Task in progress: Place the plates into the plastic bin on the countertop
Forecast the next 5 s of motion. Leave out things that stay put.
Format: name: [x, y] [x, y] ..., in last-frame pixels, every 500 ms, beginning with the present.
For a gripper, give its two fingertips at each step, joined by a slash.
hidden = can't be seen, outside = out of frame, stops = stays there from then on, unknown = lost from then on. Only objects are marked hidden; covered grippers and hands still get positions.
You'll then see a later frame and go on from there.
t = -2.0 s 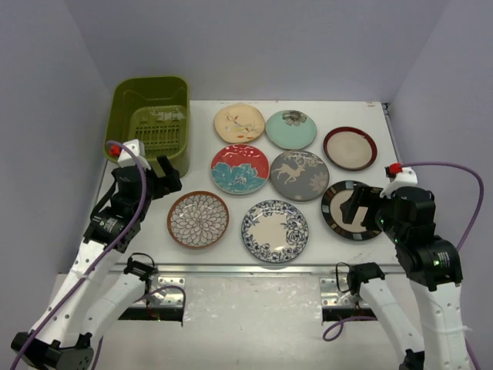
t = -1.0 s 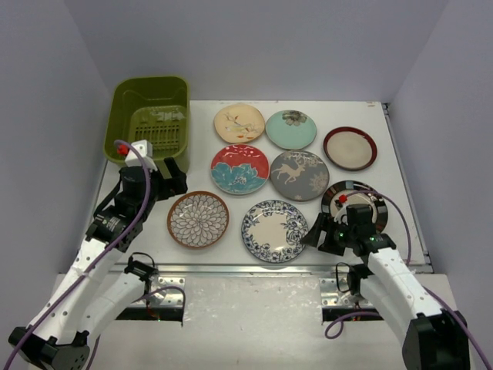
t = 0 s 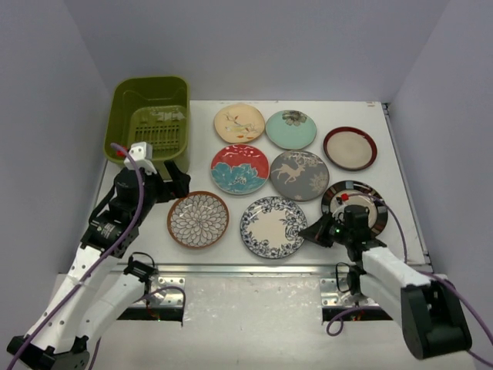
blue and white floral plate: [273, 227] [272, 210] [262, 201] [252, 187] [154, 99] [150, 100] [158, 113] [158, 122] stops
robot's left gripper: [160, 179]/[188, 176] [200, 191]/[219, 193] [225, 191]/[236, 191] [231, 175]/[231, 175] [132, 95]/[132, 95] [132, 110]/[132, 110] [140, 118]/[141, 117] [124, 112]/[137, 90] [116, 111]/[132, 87] [156, 161]/[176, 149] [162, 177]/[184, 168]
robot's right gripper: [299, 233]/[299, 233] [300, 218]/[300, 218] [292, 205]/[292, 205] [291, 191]/[296, 196] [297, 188]/[310, 196] [293, 194]/[307, 202] [295, 192]/[309, 200] [295, 195]/[311, 204] [295, 187]/[311, 199] [274, 192]/[287, 206] [294, 200]/[305, 216]

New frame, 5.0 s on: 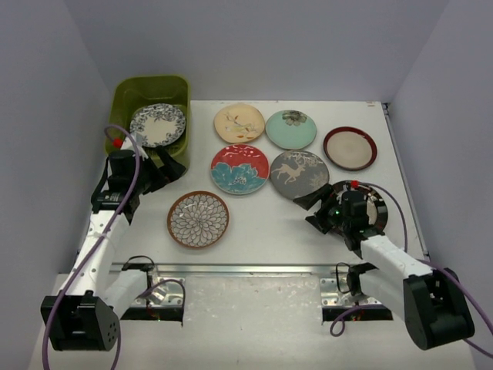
grey reindeer plate: [299, 175] [299, 175] [299, 175] [299, 175] [299, 175] [299, 170] [299, 172] [286, 156] [264, 149] [224, 138] [177, 109]
robot's left gripper: [162, 177]/[184, 168] [160, 173]/[184, 164] [158, 174]/[183, 165] [157, 174]/[182, 165] [162, 175]/[188, 167] [164, 175]/[189, 167] [168, 172]/[193, 165] [178, 165]/[201, 159] [214, 160]/[228, 156] [222, 152]/[223, 152] [137, 107]/[138, 106]
robot's right gripper: [294, 200]/[305, 216] [318, 206]/[324, 228] [297, 212]/[307, 233] [284, 188]/[289, 208] [292, 193]/[292, 197] [292, 190]/[292, 190] [295, 191]/[295, 191] [302, 177]/[302, 177] [274, 174]/[274, 174] [275, 171]/[278, 176] [280, 179]/[291, 184]

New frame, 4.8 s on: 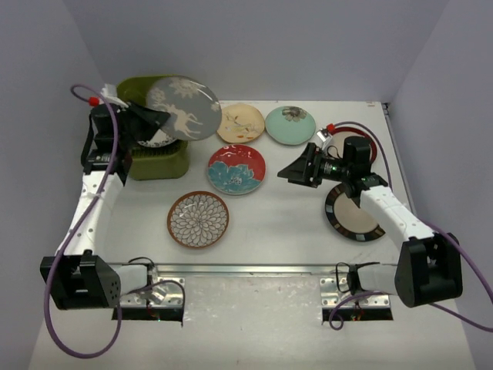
grey reindeer plate: [183, 108] [168, 110] [154, 112] [155, 117] [159, 118] stops
red and teal flower plate: [236, 169] [236, 169] [236, 169] [236, 169] [236, 169] [236, 169] [236, 169] [237, 169] [252, 172] [251, 170] [251, 164]
robot's left gripper: [166, 115]/[166, 114] [140, 117]/[140, 116] [137, 114]/[142, 106] [133, 121]/[144, 103] [136, 124]/[151, 107] [142, 137]/[161, 123] [133, 127]/[155, 115] [142, 126]/[169, 114] [175, 160]/[197, 153] [212, 167]/[231, 164] [230, 156]/[230, 156]
robot's right gripper: [279, 174]/[288, 179] [280, 179]/[291, 184] [279, 181]/[290, 186] [279, 181]/[289, 187] [275, 183]/[286, 190] [271, 186]/[282, 193] [262, 184]/[276, 192] [255, 167]/[264, 174] [274, 175]/[274, 175] [279, 167]/[279, 167] [277, 162]/[277, 162]

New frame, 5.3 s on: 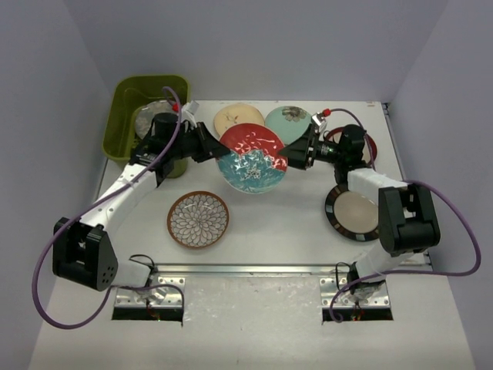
red and teal flower plate: [251, 158] [138, 102] [148, 108] [157, 113] [158, 116] stops
robot's left gripper: [227, 148]/[227, 148] [123, 111]/[123, 111] [139, 117]/[139, 116] [134, 119]/[147, 102] [142, 132]/[160, 118] [138, 129]/[159, 116] [123, 123]/[150, 108] [167, 183]/[190, 176] [266, 182]/[286, 180] [321, 185]/[334, 182] [330, 199]/[334, 199]
robot's right gripper: [279, 153]/[280, 161] [299, 163]/[301, 177] [300, 167]/[305, 178] [299, 167]/[305, 178] [299, 168]/[305, 180] [298, 162]/[308, 175] [284, 160]/[299, 172] [333, 168]/[350, 186] [359, 175]/[382, 193] [334, 188]/[355, 198] [324, 192]/[342, 199]

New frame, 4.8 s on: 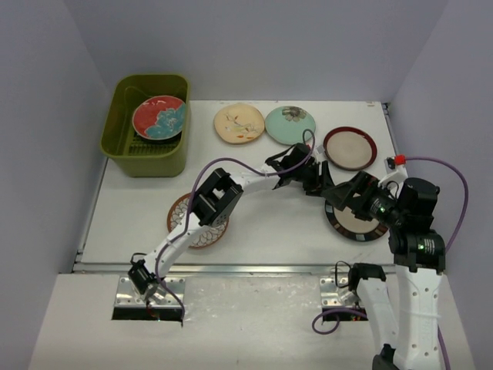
cream plate with dark striped rim: [357, 211] [352, 215] [317, 209] [234, 143] [157, 82] [146, 118] [156, 113] [159, 116] stops
robot's left gripper: [330, 195]/[338, 194] [331, 203]/[331, 203] [299, 189]/[299, 189] [261, 135]/[261, 135] [135, 99]/[135, 99] [130, 125]/[130, 124] [140, 120]/[143, 112] [143, 132]/[155, 119] [135, 128]/[156, 114] [132, 122]/[153, 108] [171, 154]/[190, 146]
robot's right gripper: [324, 192]/[342, 200] [323, 191]/[342, 198] [326, 185]/[345, 191] [329, 178]/[348, 185] [329, 170]/[347, 177] [326, 166]/[344, 174] [324, 166]/[341, 173] [322, 167]/[339, 174] [318, 167]/[333, 176] [280, 173]/[297, 186] [289, 141]/[294, 161]

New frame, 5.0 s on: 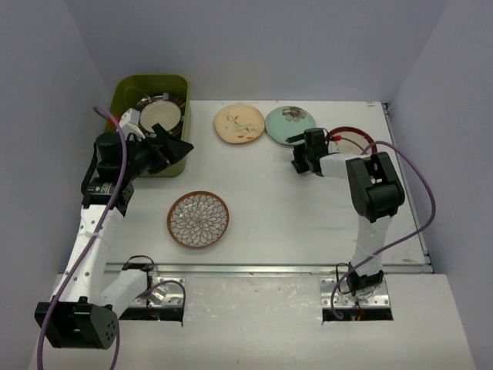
mint green flower plate: [290, 125] [294, 131] [299, 153] [271, 156] [263, 144] [247, 127] [176, 100] [152, 106] [159, 113] stops
robot's left gripper: [171, 154]/[190, 146] [181, 154]/[201, 150] [189, 152]/[208, 147] [224, 166]/[244, 164] [239, 150]/[239, 150] [235, 140]/[235, 140] [122, 107]/[122, 107] [138, 113]/[138, 112] [142, 127]/[154, 113] [119, 115]/[139, 97] [142, 126]/[167, 115]
robot's right gripper: [289, 141]/[294, 161] [298, 144]/[298, 144] [314, 168]/[314, 168] [290, 170]/[290, 170] [287, 157]/[287, 157] [287, 147]/[288, 154] [303, 151]/[303, 162] [304, 156]/[305, 167] [303, 159]/[306, 171] [276, 146]/[286, 158] [254, 128]/[264, 142]

